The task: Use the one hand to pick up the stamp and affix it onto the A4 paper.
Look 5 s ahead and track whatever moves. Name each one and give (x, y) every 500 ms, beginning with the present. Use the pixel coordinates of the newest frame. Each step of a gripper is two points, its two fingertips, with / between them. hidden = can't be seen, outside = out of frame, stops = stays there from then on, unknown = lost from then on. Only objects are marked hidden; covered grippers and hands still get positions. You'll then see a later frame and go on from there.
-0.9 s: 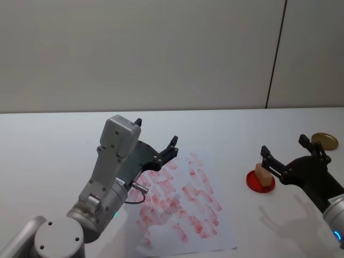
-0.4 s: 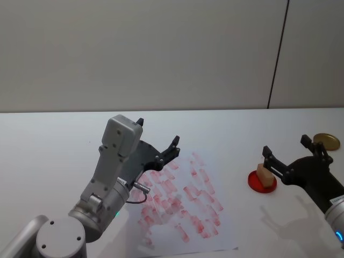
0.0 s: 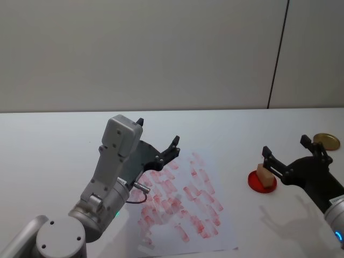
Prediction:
wooden block stamp: (265, 175) (265, 175) (265, 175) (265, 175) (264, 175) (265, 175) (258, 165) (243, 152) (215, 154) (198, 167) (190, 173)
robot's right gripper: (264, 151)/(299, 140) (257, 154)/(292, 146) (252, 159)/(286, 154) (248, 168)/(281, 163) (252, 171)/(275, 168) (261, 173)/(269, 172) (262, 171)/(269, 170) (238, 151)/(245, 150) (209, 153)/(216, 152) (194, 166)/(201, 164) (185, 173)/(191, 171)

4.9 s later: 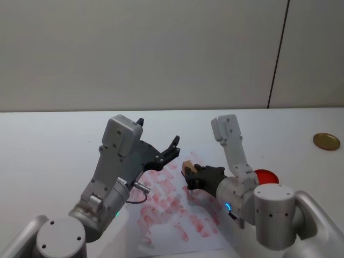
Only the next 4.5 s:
wooden block stamp: (190, 172) (190, 175) (191, 171) (196, 163) (205, 131) (236, 128) (249, 147) (262, 166) (262, 171) (263, 172)
A4 paper with red marks: (177, 200) (177, 203) (178, 198) (181, 193) stops
robot's right gripper: (186, 171)/(192, 170) (187, 177)/(193, 175) (188, 177)/(195, 175) (192, 165)/(199, 163) (201, 132)/(208, 130) (232, 130)/(239, 129) (253, 154)/(261, 153) (257, 166)/(264, 165) (251, 169)/(267, 168) (244, 160)/(275, 156)

